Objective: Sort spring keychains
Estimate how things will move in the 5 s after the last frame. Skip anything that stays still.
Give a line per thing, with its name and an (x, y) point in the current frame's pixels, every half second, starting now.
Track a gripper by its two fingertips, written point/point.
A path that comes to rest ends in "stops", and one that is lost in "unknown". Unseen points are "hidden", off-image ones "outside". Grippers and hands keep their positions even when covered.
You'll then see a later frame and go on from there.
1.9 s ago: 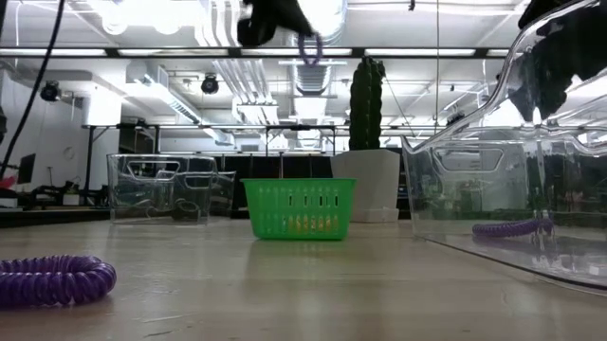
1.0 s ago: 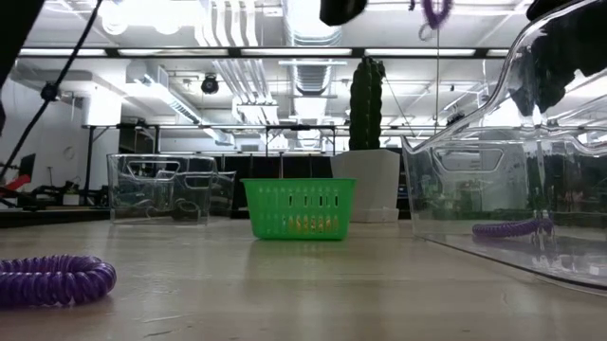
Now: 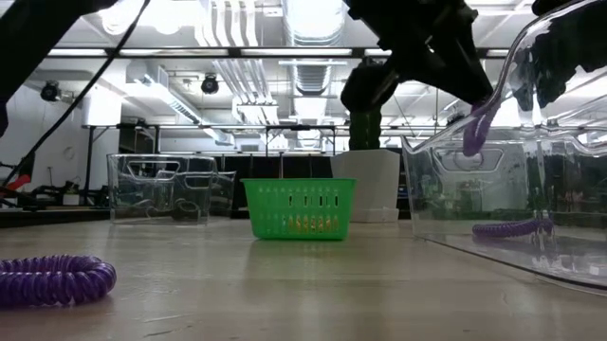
purple spring keychain: (479, 128) (477, 139) (475, 150) (473, 161) (495, 189) (516, 217) (533, 239) stops
purple spring keychain: (52, 280) (52, 280) (52, 280) (52, 280) (52, 280) (52, 280) (52, 280) (52, 280) (50, 279) (50, 269) (75, 223)
robot's left gripper: (479, 99)/(479, 99) (474, 119)/(474, 119) (484, 117)/(484, 117) (472, 139)/(478, 135) (465, 87)/(481, 67) (291, 18)/outside (136, 120)/(149, 112) (60, 202)/(71, 199) (38, 262)/(51, 263) (25, 295)/(33, 302) (95, 248)/(95, 248)
robot's right gripper: (523, 47)/(513, 58) (529, 44)/(520, 53) (532, 40)/(523, 49) (532, 39)/(522, 49) (531, 38)/(523, 46) stops

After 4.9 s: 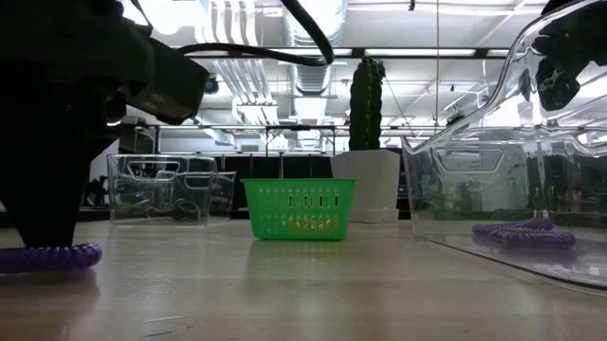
purple spring keychain: (47, 259) (183, 82) (254, 64) (325, 45) (383, 30) (389, 31) (390, 28) (390, 28) stops
robot's left gripper: (73, 271)/(73, 272) (181, 103)/(181, 103) outside (349, 28)/(349, 28) (377, 32)/(377, 32) (381, 30)/(381, 30) (382, 28)/(382, 28) (383, 29)/(383, 29) (385, 27)/(385, 27) (388, 26)/(389, 25) (387, 26)/(390, 24)
robot's right gripper: (534, 34)/(525, 44) (531, 26)/(522, 38) outside outside/(458, 14) outside/(422, 12) (400, 0)/(408, 12) (396, 7)/(404, 19) (388, 21)/(397, 30) (391, 27)/(394, 29) stops

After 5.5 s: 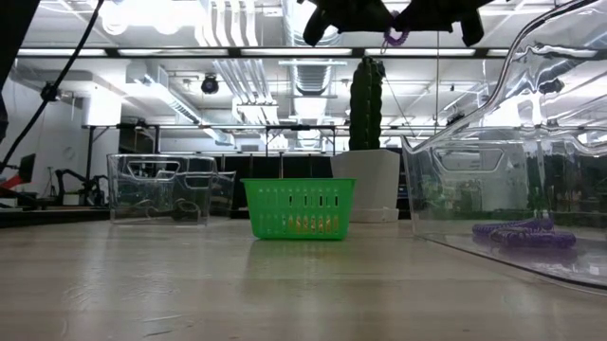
purple spring keychain: (396, 29) (394, 31) (408, 38) (484, 61) (520, 108) (545, 157) (561, 187) (578, 218) (588, 236) stops
robot's left gripper: (389, 26)/(392, 23) (369, 30)/(383, 22) (323, 1)/outside (252, 63)/(263, 55) (228, 57)/(236, 42) (184, 49)/(186, 32) (163, 64)/(163, 48) (159, 73)/(159, 58) stops
robot's right gripper: (392, 28)/(392, 29) (392, 29)/(393, 29) (389, 26)/(389, 27) (494, 57)/(493, 59) (528, 130)/(527, 131) (538, 148)/(537, 149) (540, 170)/(535, 173) (526, 152)/(518, 161) (467, 12)/(463, 21) outside/(498, 7) (505, 3)/(498, 12)

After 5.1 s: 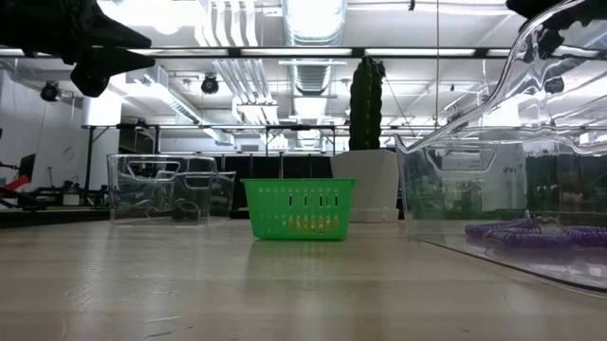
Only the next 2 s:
robot's left gripper: (160, 72)/(158, 57) (162, 86)/(161, 74) (160, 109)/(159, 99) (156, 112)/(155, 103) (156, 116)/(155, 108)
robot's right gripper: outside/(507, 5) (516, 21)/(507, 32) (513, 32)/(506, 40) (507, 46)/(498, 55) (489, 76)/(485, 77)

